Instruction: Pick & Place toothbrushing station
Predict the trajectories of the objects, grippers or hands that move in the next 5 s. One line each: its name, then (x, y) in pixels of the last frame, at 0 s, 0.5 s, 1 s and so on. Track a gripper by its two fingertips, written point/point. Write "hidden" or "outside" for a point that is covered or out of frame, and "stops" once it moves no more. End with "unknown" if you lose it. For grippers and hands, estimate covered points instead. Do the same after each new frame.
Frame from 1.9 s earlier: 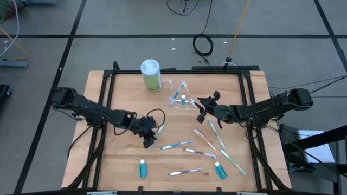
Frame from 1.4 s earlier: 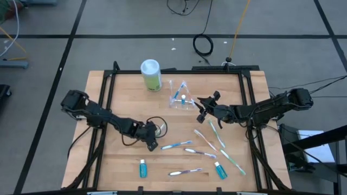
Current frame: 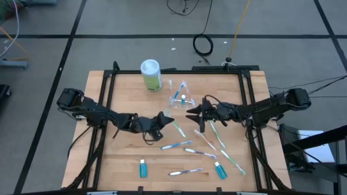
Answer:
green and white toothbrush: (176, 124) (178, 122) (179, 122) (182, 121) (185, 120) (186, 120) (187, 118) (190, 112) (188, 98) stops
robot's left gripper: (174, 120)/(174, 120) (177, 118)/(177, 118) (178, 119)/(178, 119) (183, 118)/(183, 118) (185, 117)/(185, 117) (185, 119)/(185, 119) (185, 122)/(183, 122) (173, 115)/(173, 120) (159, 99)/(159, 105) (164, 103)/(164, 108) (165, 101)/(166, 105)
robot's right gripper: (186, 115)/(187, 111) (182, 119)/(181, 116) (180, 122)/(179, 119) (180, 122)/(179, 119) (180, 121)/(180, 120) (180, 121)/(180, 121) (180, 121)/(180, 121) (184, 106)/(184, 106) (184, 92)/(184, 91) stops

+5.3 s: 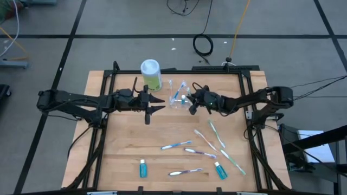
green and white toothbrush: (191, 97) (196, 98) stops
blue and white toothbrush: (176, 145) (176, 145) (176, 145) (176, 145) (176, 145) (176, 145) (176, 145) (176, 145) (176, 143) (172, 132) (178, 104)
robot's left gripper: (165, 101)/(165, 106) (165, 102)/(165, 106) (165, 102)/(165, 106) (163, 109)/(163, 113) (161, 117)/(161, 121) (170, 129)/(170, 133) (181, 139)/(181, 143) (185, 141)/(185, 145) (182, 139)/(182, 140) (180, 131)/(180, 131) (180, 101)/(180, 101)
robot's right gripper: (187, 96)/(188, 94) (194, 96)/(195, 95) (194, 96)/(196, 94) (197, 97)/(201, 92) (202, 105)/(206, 100) (199, 116)/(202, 111) stops

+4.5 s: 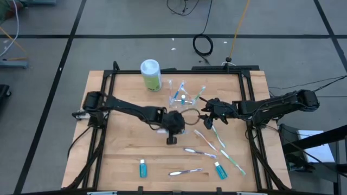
blue and white toothbrush: (172, 132) (178, 104) (179, 94) (178, 90) (174, 91) (173, 95) stops
robot's left gripper: (180, 131)/(180, 131) (180, 101)/(180, 101) (178, 85)/(178, 85) (179, 85)/(179, 85) (176, 86)/(176, 86) (174, 91)/(174, 91) (172, 89)/(174, 92) (171, 95)/(174, 99) (160, 136)/(158, 141) (155, 151)/(152, 156) (145, 161)/(139, 165)

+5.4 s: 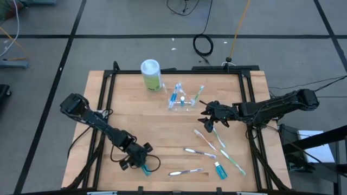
teal bottle with white cap: (145, 168) (153, 161) (170, 135) (175, 122) (177, 115) (179, 113) (180, 113) (181, 113) (183, 112) stops
robot's left gripper: (143, 163)/(139, 166) (150, 157)/(147, 160) (171, 127)/(169, 128) (174, 114)/(172, 115) (175, 110)/(173, 111) (177, 108)/(175, 110) (177, 109)/(175, 112) (176, 107)/(174, 113) (167, 94)/(168, 102) (177, 99)/(176, 107) (182, 108)/(181, 116)
robot's right gripper: (198, 119)/(201, 113) (198, 119)/(201, 113) (195, 115)/(197, 109) (181, 120)/(182, 114) (180, 120)/(181, 114) (180, 117)/(181, 111) (180, 114)/(181, 112) (180, 115)/(181, 112) (184, 114)/(184, 111) (186, 114)/(186, 111) (183, 113)/(184, 110)

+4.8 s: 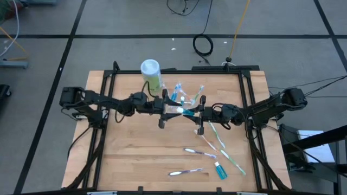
teal bottle with white cap: (186, 112) (184, 112) (182, 113) (180, 114) (180, 113) (180, 113) (177, 118) (173, 123) (171, 122) stops
robot's left gripper: (182, 106)/(181, 114) (182, 106)/(181, 115) (182, 108)/(181, 117) (182, 110)/(181, 117) (182, 112)/(181, 116) (182, 112)/(182, 116) (178, 114)/(178, 118) (174, 121)/(173, 125) (172, 122)/(172, 125) (172, 119)/(172, 123) (174, 119)/(174, 123)
robot's right gripper: (184, 114)/(184, 111) (183, 114)/(184, 111) (181, 116)/(181, 112) (177, 116)/(177, 113) (177, 116)/(177, 113) (177, 117)/(178, 111) (188, 119)/(188, 113) (178, 126)/(177, 120) (172, 125)/(172, 117) (173, 124)/(173, 116) (172, 122)/(172, 116)

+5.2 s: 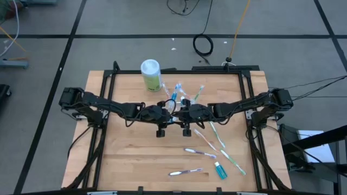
teal bottle with white cap: (173, 120) (174, 120) (174, 120) (176, 121) (180, 112) (184, 100) (186, 97) (186, 99) (187, 101) (188, 103) (188, 104)
robot's left gripper: (174, 119)/(174, 123) (174, 119)/(174, 123) (174, 119)/(174, 123) (172, 113)/(173, 121) (157, 109)/(158, 117) (151, 101)/(153, 110) stops
robot's right gripper: (172, 122)/(172, 116) (173, 121)/(173, 117) (173, 121)/(173, 117) (174, 121)/(174, 117) (176, 116)/(176, 113) (180, 97)/(181, 93) (183, 97)/(184, 94) (183, 100)/(184, 97) (183, 100)/(184, 97) (185, 102)/(186, 99) (186, 104)/(187, 101)

